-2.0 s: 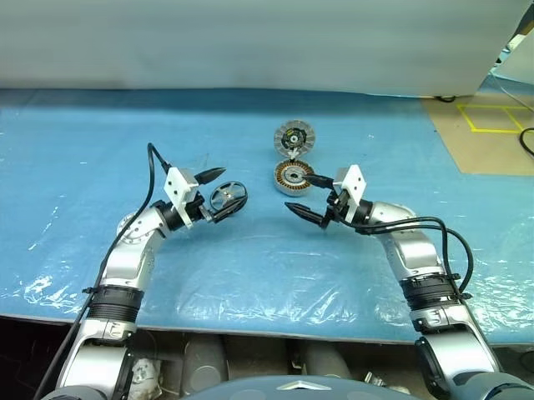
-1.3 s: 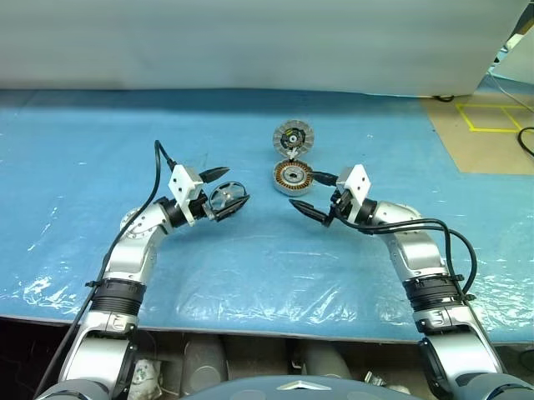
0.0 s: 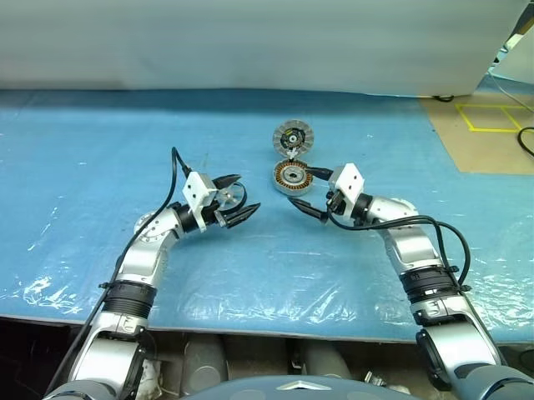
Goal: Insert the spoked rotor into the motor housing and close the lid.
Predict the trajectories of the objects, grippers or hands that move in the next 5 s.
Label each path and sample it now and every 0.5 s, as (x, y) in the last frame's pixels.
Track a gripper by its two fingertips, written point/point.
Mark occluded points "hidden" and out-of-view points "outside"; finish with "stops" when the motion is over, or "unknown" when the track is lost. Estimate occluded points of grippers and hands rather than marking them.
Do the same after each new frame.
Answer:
motor housing with copper coils: (293, 177) (294, 177) (293, 190) (292, 210) (291, 216) (295, 217) stops
round finned motor lid: (294, 138) (294, 138) (299, 150) (300, 168) (290, 173) stops
small metal ring: hidden (362, 222) hidden hidden hidden (370, 224) (371, 224) (371, 224) (358, 213) (324, 202) (296, 215)
left gripper: (241, 176)/(260, 203) (242, 177)/(262, 204) (242, 184)/(261, 211) (244, 192)/(263, 220) (259, 197)/(274, 229) (287, 197)/(296, 232) (281, 202)/(288, 237) (276, 205)/(284, 240) (272, 205)/(280, 239) (267, 201)/(276, 234) (264, 195)/(273, 227)
right gripper: (305, 169)/(288, 198) (293, 175)/(284, 200) (291, 197)/(285, 210) (289, 220)/(285, 227) (301, 204)/(296, 225) (362, 193)/(347, 205) (378, 218)/(362, 225) (376, 221)/(365, 227) (358, 211)/(353, 216) (325, 199)/(320, 206) (297, 212)/(295, 218)

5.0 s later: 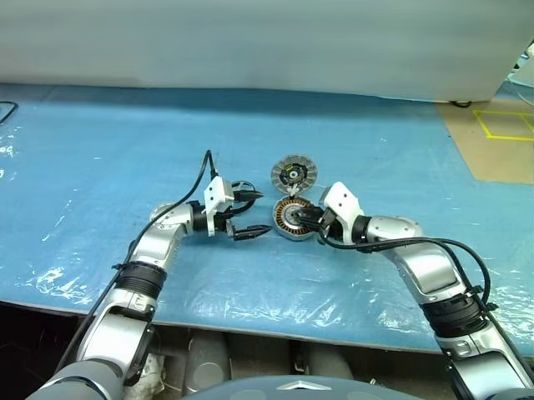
left gripper: (264, 195)/(273, 227) (264, 197)/(273, 229) (265, 198)/(274, 231) (262, 199)/(272, 232) (265, 201)/(275, 233) (265, 202)/(275, 234) (266, 203)/(275, 236) stops

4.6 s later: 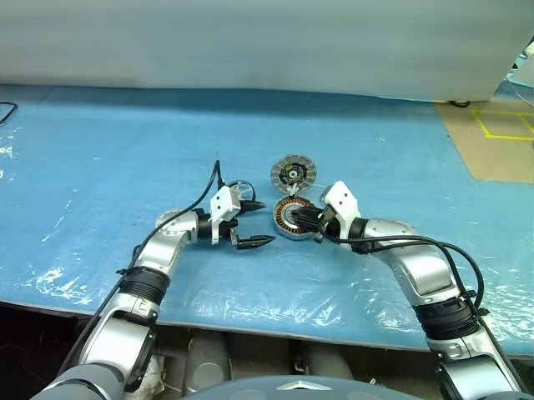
motor housing with copper coils: (295, 217) (295, 217) (295, 217) (295, 217) (295, 217) (295, 217) (295, 218) (295, 219) (295, 220) (293, 226) (292, 228)
round finned motor lid: (294, 173) (294, 173) (294, 173) (294, 173) (294, 173) (294, 173) (294, 174) (293, 175) (293, 176) (292, 182) (290, 184)
small metal ring: (295, 214) (292, 213) (290, 212) (289, 216) (288, 212) (291, 211) (294, 213) (294, 216) (294, 219) (292, 225) (281, 227)
right gripper: (295, 211)/(292, 217) (292, 210)/(290, 215) (290, 209)/(287, 213) (288, 214)/(285, 217) (287, 210)/(284, 213) (290, 209)/(288, 211) (294, 210)/(291, 213) (294, 213)/(291, 216) (293, 217)/(290, 220) (292, 223)/(290, 226) (280, 224)/(277, 227)

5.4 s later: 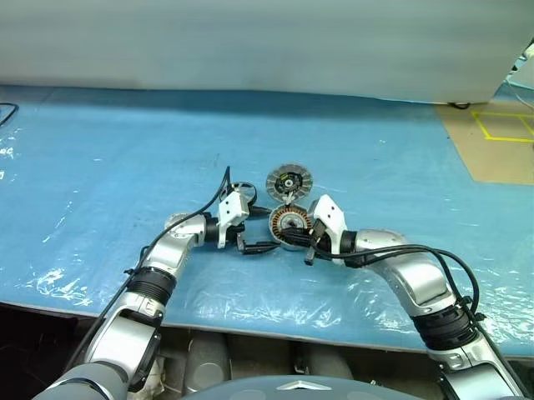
motor housing with copper coils: (291, 227) (297, 213) (297, 213) (297, 213) (300, 217) (299, 219) (300, 219) (301, 220) stops
round finned motor lid: (289, 182) (291, 171) (291, 171) (291, 171) (298, 173) (301, 176) (302, 176) (303, 177) (307, 180) stops
small metal ring: (285, 232) (289, 214) (293, 211) (295, 211) (299, 214) (288, 217) (295, 202) (300, 216) (302, 221) stops
right gripper: (284, 229)/(280, 233) (288, 212)/(285, 215) (292, 208)/(290, 212) (295, 208)/(292, 212) (299, 212)/(296, 215) (287, 214)/(284, 217) (295, 199)/(292, 202) (300, 212)/(298, 217) (302, 218)/(300, 222) (301, 216)/(298, 219) (295, 198)/(291, 201)

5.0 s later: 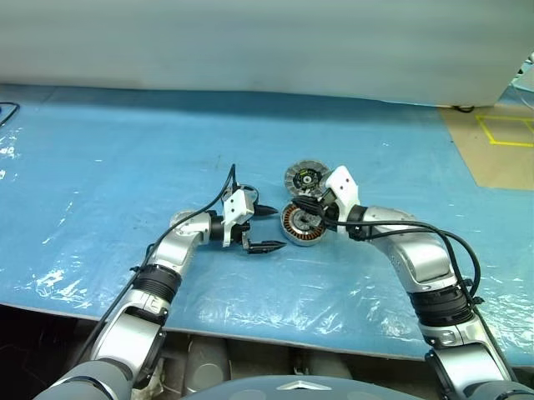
right gripper: (295, 198)/(291, 201) (300, 205)/(294, 217) (309, 207)/(300, 218) (306, 205)/(296, 217) (307, 207)/(299, 219) (301, 208)/(303, 223) (299, 210)/(304, 223) (299, 204)/(304, 223) (300, 202)/(305, 223) (300, 202)/(299, 220) (302, 203)/(295, 221)

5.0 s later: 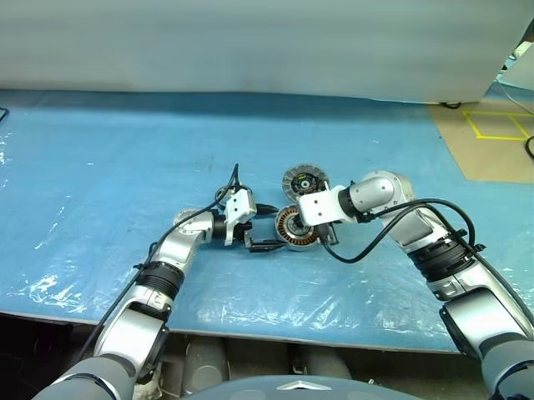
motor housing with copper coils: (299, 227) (303, 230) (308, 232) stops
round finned motor lid: (305, 183) (311, 186) (316, 187) stops
small metal ring: (298, 223) (302, 227) (308, 229) stops
right gripper: (302, 203)/(295, 221) (297, 204)/(301, 221) (298, 195)/(297, 207) (290, 206)/(288, 212) (295, 210)/(292, 224) (300, 215)/(295, 236) (301, 216)/(298, 230) (301, 216)/(299, 221) (315, 226)/(313, 230) (307, 228)/(305, 233) (306, 227)/(305, 233)

